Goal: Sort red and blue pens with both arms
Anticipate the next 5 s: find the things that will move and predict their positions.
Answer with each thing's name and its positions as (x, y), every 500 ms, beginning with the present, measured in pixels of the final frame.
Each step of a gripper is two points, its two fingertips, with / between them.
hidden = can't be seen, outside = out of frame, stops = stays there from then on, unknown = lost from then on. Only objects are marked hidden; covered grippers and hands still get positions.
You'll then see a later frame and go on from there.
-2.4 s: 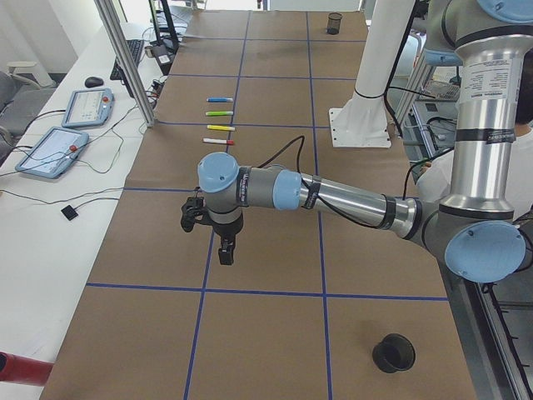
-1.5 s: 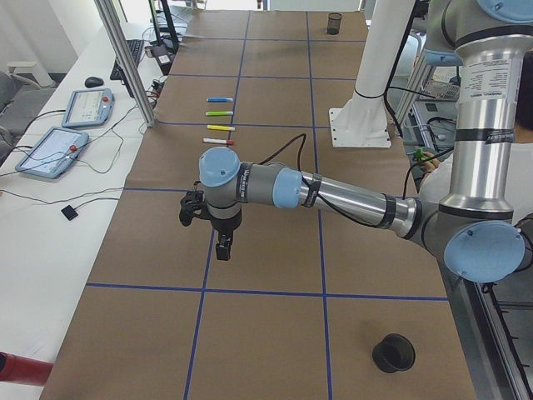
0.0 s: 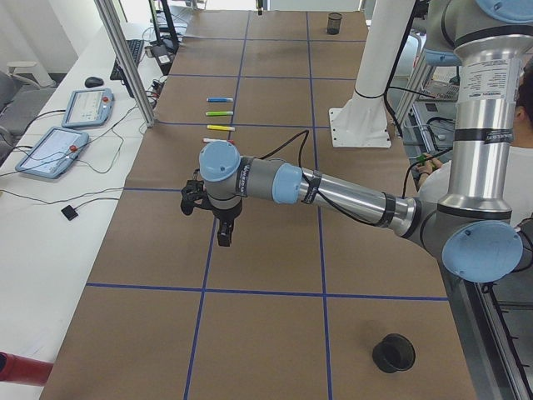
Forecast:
robot's left gripper: (227, 242)/(233, 214) (226, 229)/(232, 201) (226, 214)/(234, 189) (222, 182)/(231, 163) (213, 156)/(221, 140) (215, 143)/(222, 130) (213, 140)/(220, 129) (211, 143)/(217, 133) (209, 145)/(215, 135) stops

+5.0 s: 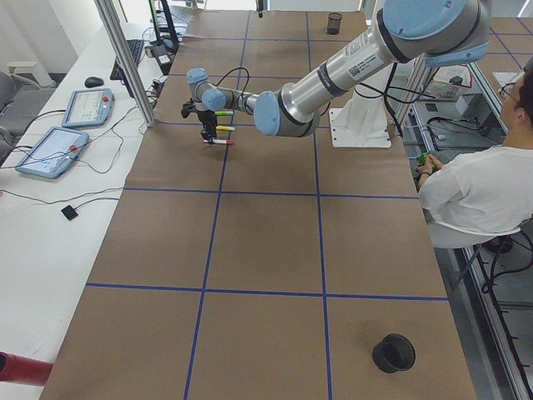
red-capped white pen: (218, 142) (218, 142) (217, 135) (216, 128) (216, 121) (223, 141) (229, 162) (239, 193) (258, 255) (289, 302) (338, 327)
robot's left gripper: (211, 144)/(215, 138) (212, 144)/(215, 139) (214, 143)/(215, 141) (212, 135)/(213, 133) (212, 124)/(212, 121) (217, 126)/(218, 123) (221, 152)/(222, 148) (231, 199)/(230, 195) (251, 266)/(249, 261) (291, 310)/(287, 304) (335, 331)/(331, 325)
robot's right gripper: (261, 22)/(259, 16) (261, 22)/(259, 16) (261, 22)/(259, 16) (261, 22)/(258, 16) (259, 22)/(256, 16) (255, 23)/(254, 16) (251, 27)/(250, 21) (247, 32)/(247, 25) stops

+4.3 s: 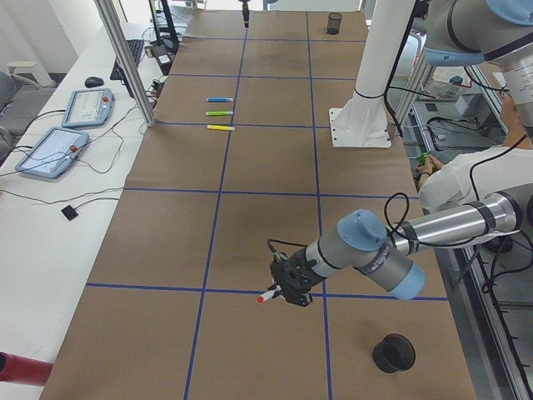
red-capped white pen: (271, 293) (320, 318) (360, 338) (385, 352) (394, 357) (398, 359) (401, 361) hidden hidden hidden hidden
robot's left gripper: (274, 296)/(271, 290) (319, 324)/(316, 318) (358, 346)/(354, 340) (383, 361)/(379, 354) (395, 362)/(391, 355) (399, 365)/(395, 359) (406, 375)/(391, 352) (387, 380)/(367, 343) (317, 387)/(303, 347) (223, 314)/(221, 279) (196, 244)/(200, 218)

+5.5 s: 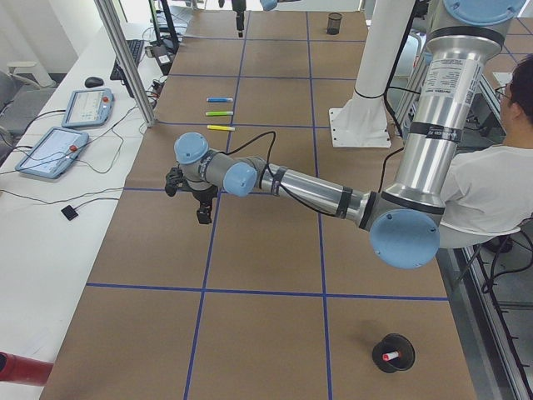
robot's left gripper: (208, 222)/(214, 198) (212, 232)/(223, 209) (220, 245)/(232, 222) (221, 248)/(234, 224) stops
robot's right gripper: (241, 41)/(242, 35) (235, 54)/(238, 47) (223, 79)/(227, 71) (215, 92)/(219, 83) (214, 99)/(217, 91) (216, 101)/(219, 94) (218, 103)/(220, 97) (219, 104)/(220, 99) stops

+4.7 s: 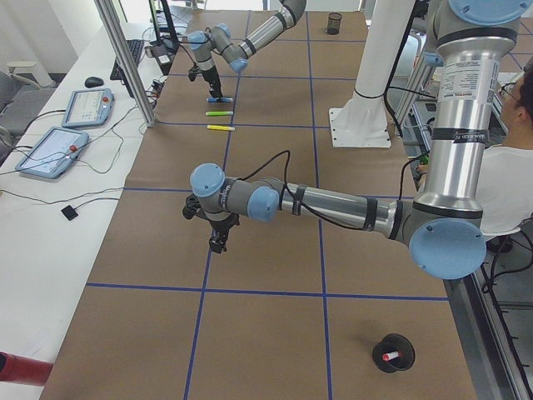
blue pen: (220, 100) (219, 100) (219, 98) (220, 81) (222, 65) (228, 47) (240, 26) (253, 6) hidden hidden hidden
robot's right gripper: (220, 105)/(221, 101) (221, 105)/(221, 102) (219, 104)/(220, 102) (212, 93)/(213, 91) (216, 74)/(217, 72) (231, 49)/(232, 48) (241, 26)/(242, 25) (254, 14)/(254, 12) (275, 3)/(275, 2) outside (312, 2)/(312, 1)

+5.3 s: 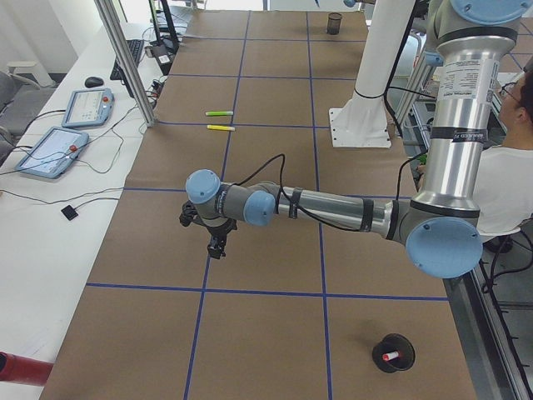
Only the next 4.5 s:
blue pen: (316, 1) (324, 5) (327, 7) (327, 6) (326, 3) (332, 6) (332, 19) (333, 22) stops
robot's right gripper: (318, 4)/(318, 4) (323, 9)/(323, 8) (326, 12)/(326, 11) (325, 9)/(325, 8) (325, 6)/(326, 5) (332, 9)/(332, 8) (332, 10)/(333, 9) (332, 10)/(335, 5) outside outside

